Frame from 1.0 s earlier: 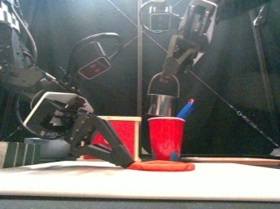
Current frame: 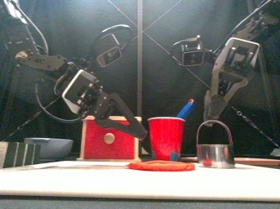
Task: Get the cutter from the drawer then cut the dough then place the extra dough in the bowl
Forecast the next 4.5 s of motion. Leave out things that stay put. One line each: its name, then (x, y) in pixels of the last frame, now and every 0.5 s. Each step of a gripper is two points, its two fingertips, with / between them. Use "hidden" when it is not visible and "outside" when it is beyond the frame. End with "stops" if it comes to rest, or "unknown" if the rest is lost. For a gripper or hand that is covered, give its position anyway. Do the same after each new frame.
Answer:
red dough ring: (161, 166) (161, 166) (161, 166) (161, 166) (132, 142) (103, 119) (73, 95) (54, 124) (60, 126) (61, 141)
left gripper: (142, 139)/(146, 134) (151, 161)/(155, 158) (155, 165)/(159, 162) (156, 165)/(159, 163) (129, 138)/(132, 136) (102, 111)/(105, 108) (76, 83)/(78, 81) (56, 112)/(62, 109) (53, 115)/(65, 108) (54, 120)/(63, 111)
right gripper: (210, 123)/(207, 126) (207, 116)/(204, 116) (209, 118)/(206, 119) (210, 118)/(206, 120) (206, 118)/(203, 119) (203, 118)/(200, 118) (200, 117)/(197, 116) (200, 117)/(197, 116) (200, 117)/(196, 116) (199, 116)/(195, 115)

